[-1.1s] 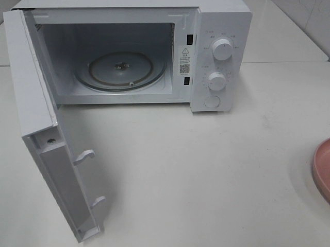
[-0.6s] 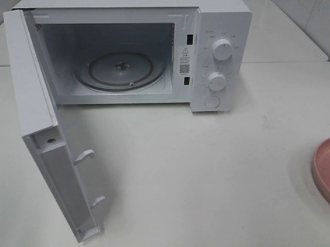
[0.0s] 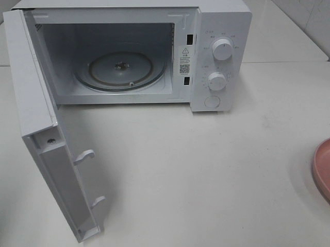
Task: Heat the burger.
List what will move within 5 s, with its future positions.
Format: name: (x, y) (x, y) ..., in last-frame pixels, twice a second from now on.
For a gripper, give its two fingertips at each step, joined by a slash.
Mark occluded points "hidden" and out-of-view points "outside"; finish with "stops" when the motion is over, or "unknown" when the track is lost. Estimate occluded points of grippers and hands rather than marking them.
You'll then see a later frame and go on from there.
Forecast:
white microwave door: (49, 121) (49, 121) (49, 121) (67, 111) (100, 82) (108, 65) (107, 67) (107, 65) (107, 62) stops
black robot gripper: outside outside outside (28, 88)/(27, 119) (78, 81)/(76, 111) (117, 75)/(120, 101) (153, 68)/(162, 89) (169, 59)/(181, 79) (180, 50)/(193, 68) (170, 56)/(183, 71) (170, 95)/(175, 110)

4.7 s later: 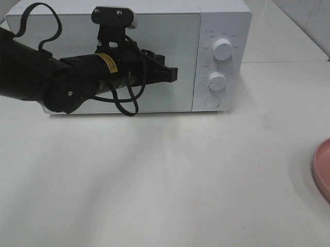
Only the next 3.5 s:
black robot gripper: (164, 60)/(176, 74) (173, 118)/(175, 133) outside outside outside outside outside outside

